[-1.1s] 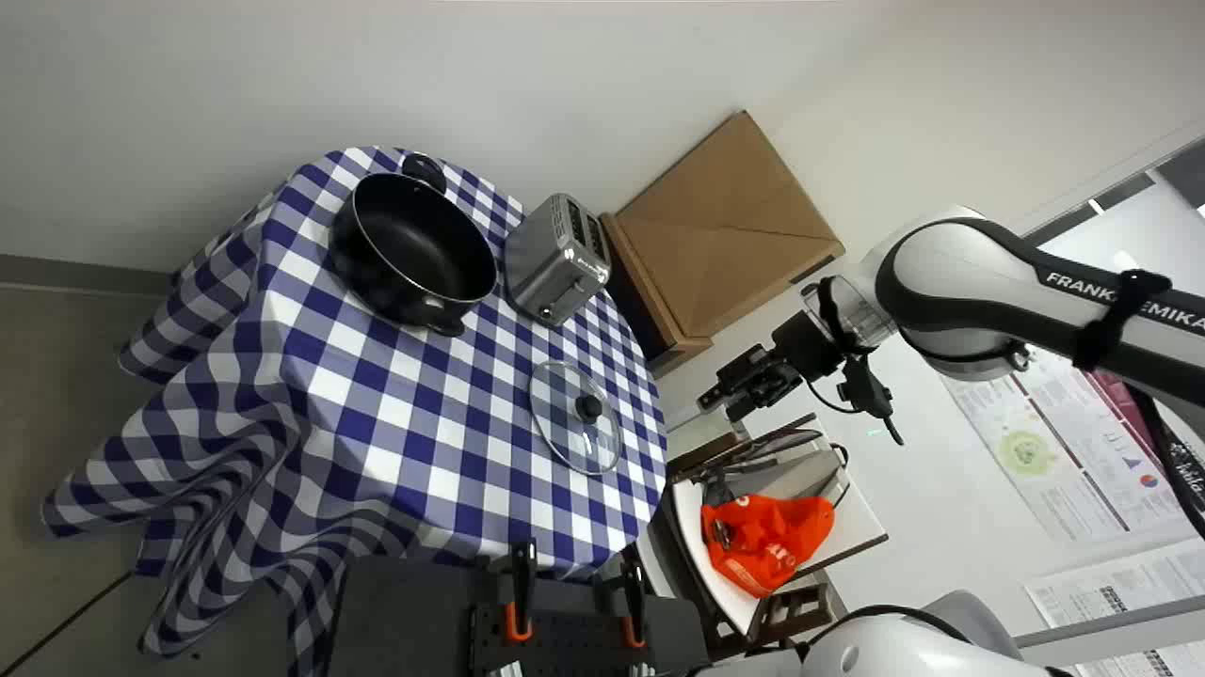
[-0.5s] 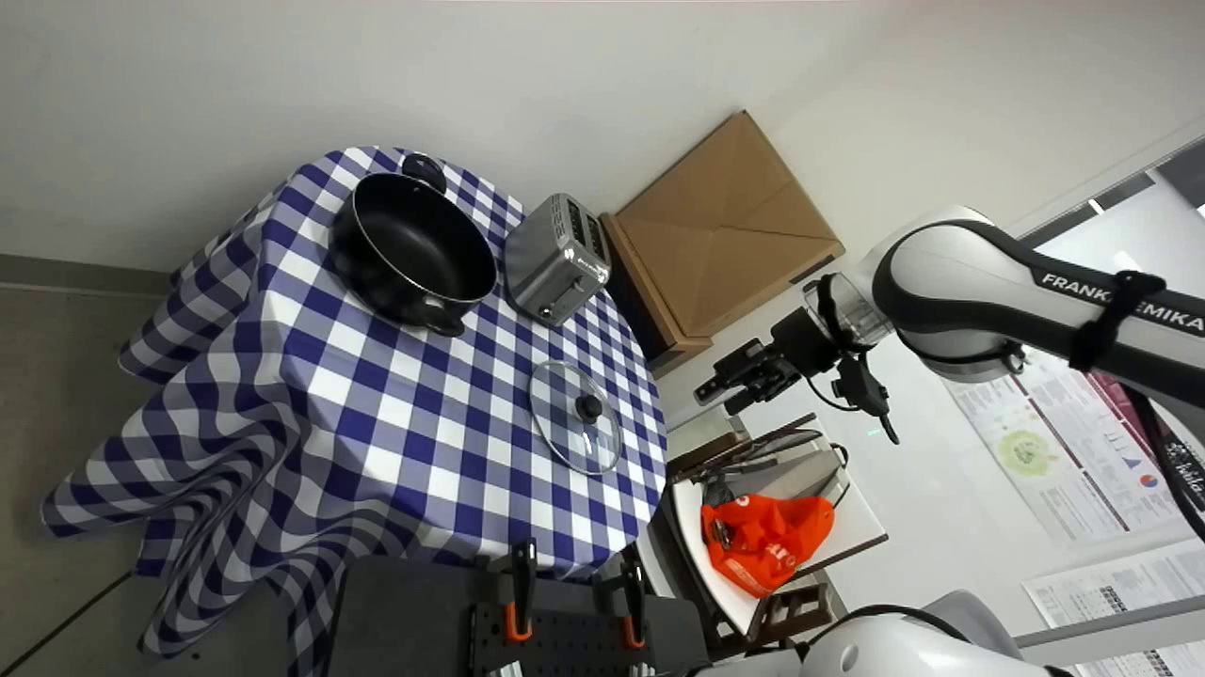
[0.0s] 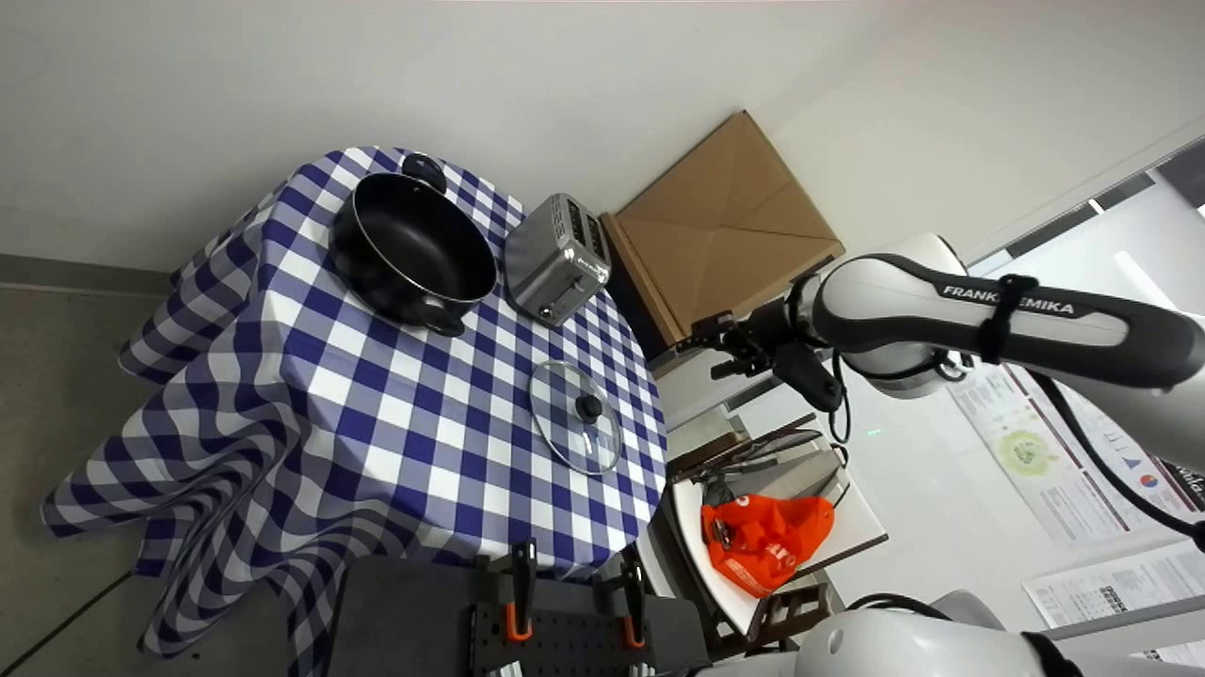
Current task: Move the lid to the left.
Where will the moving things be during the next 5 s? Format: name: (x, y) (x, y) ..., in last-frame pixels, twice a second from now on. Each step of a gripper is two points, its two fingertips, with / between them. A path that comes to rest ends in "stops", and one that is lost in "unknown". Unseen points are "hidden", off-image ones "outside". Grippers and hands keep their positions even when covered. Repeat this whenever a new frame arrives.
gripper: (711, 373)/(678, 352) (689, 387)/(657, 364) (652, 382)/(623, 359) (621, 396)/(591, 377) (604, 405)/(576, 393) (596, 406)/(583, 401) (596, 407)/(589, 405) (614, 415)/(589, 405) (623, 420)/(590, 411) (606, 423)/(588, 418) (605, 417)/(587, 412)

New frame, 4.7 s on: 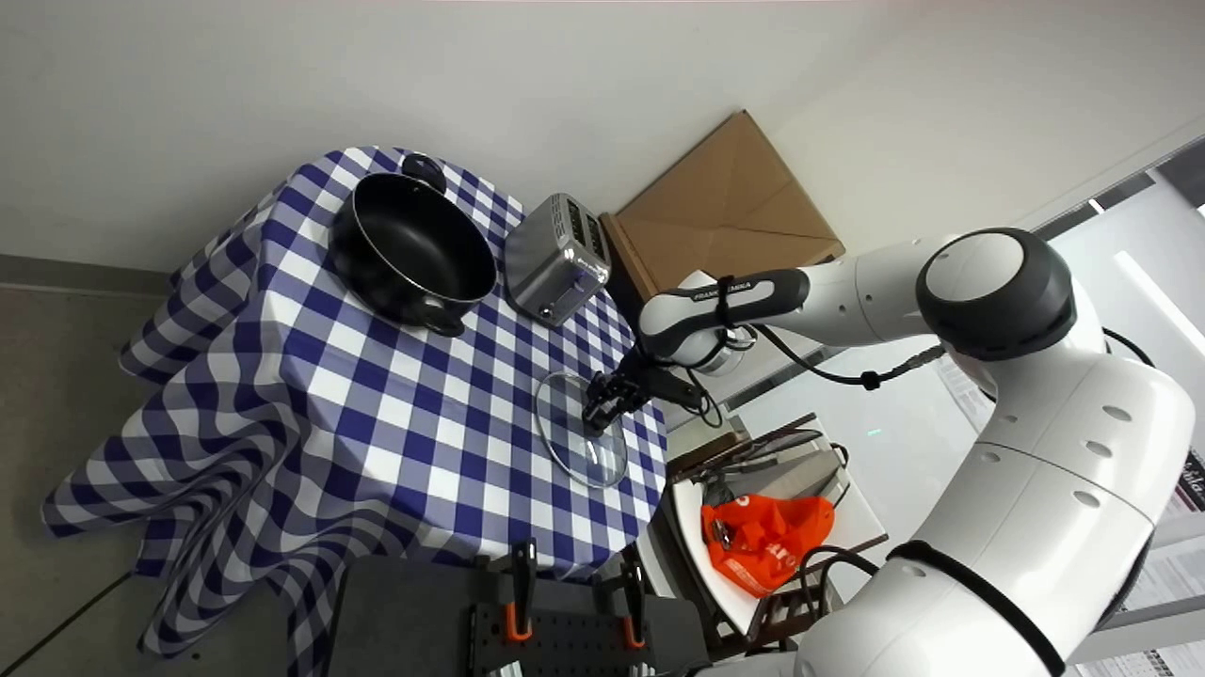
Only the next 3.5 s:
glass lid with black knob: (582, 429) (586, 409) (587, 391) (565, 392) (533, 397) (517, 404) stops
gripper: (606, 423)/(588, 418) (606, 406)/(588, 401) (615, 382)/(598, 377) (593, 383)/(575, 380) (555, 379)/(536, 379) (541, 393)/(522, 396) (546, 389)/(522, 392) (565, 380)/(532, 375)

